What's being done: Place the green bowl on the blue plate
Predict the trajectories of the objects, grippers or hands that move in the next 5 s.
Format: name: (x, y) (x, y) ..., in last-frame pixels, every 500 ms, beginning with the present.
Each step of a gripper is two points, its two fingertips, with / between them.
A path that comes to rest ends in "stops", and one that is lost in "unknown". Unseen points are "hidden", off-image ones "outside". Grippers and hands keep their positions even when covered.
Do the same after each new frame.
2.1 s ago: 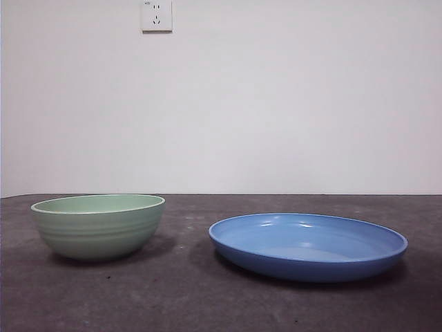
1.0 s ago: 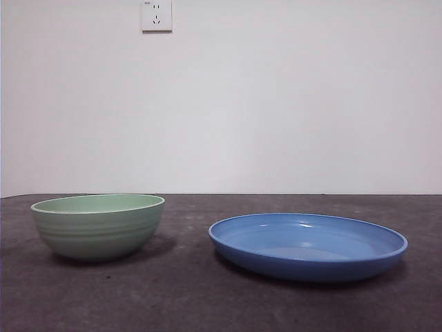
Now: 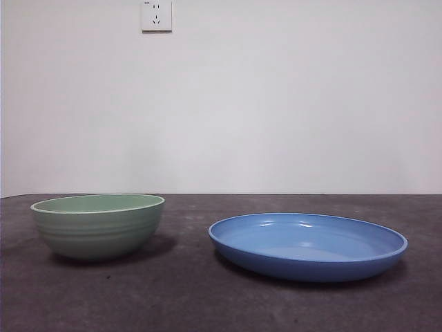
green bowl: (97, 227) (97, 227) (97, 227) (97, 227) (97, 227) (97, 227) (97, 227) (97, 227) (93, 224) (173, 176) (264, 187)
left gripper: outside outside (31, 15)/(79, 0) (25, 42)/(80, 17) (17, 98)/(83, 65) (14, 190)/(85, 167) (17, 232)/(77, 214) (40, 230)/(54, 224) (41, 223)/(49, 221) (121, 175)/(128, 172) (209, 185)/(215, 182)

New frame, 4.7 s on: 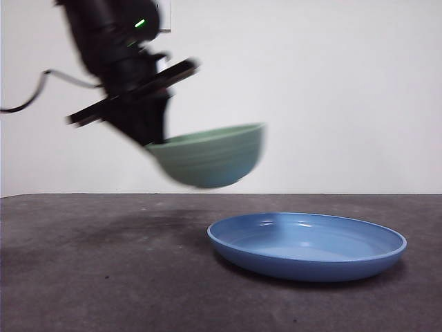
green bowl: (207, 156) (290, 201) (302, 222) stops
left gripper: (155, 155)/(161, 152) (233, 198)/(239, 196) (243, 214)/(250, 212) (219, 157)/(274, 141) outside outside outside outside outside outside outside
right gripper: outside outside outside outside outside outside outside outside (381, 68)/(440, 121) (378, 115)/(432, 160) (367, 181)/(409, 215)

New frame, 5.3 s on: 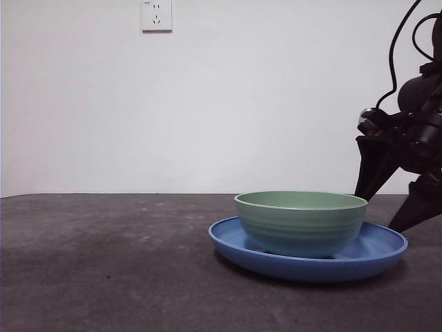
green bowl: (300, 224) (300, 224) (297, 218) (268, 193) (214, 198) (198, 219) (201, 221) (211, 224) stops
blue plate: (308, 247) (308, 247) (304, 240) (275, 213) (219, 221) (204, 243) (205, 245) (213, 248) stops
right gripper: (354, 210)/(383, 236) (360, 233)/(376, 242) (363, 234)/(369, 237) (336, 206)/(342, 207) (288, 209)/(294, 211) (276, 228)/(282, 230) (274, 229)/(287, 233) (279, 179)/(324, 196) (311, 44)/(376, 68) outside outside

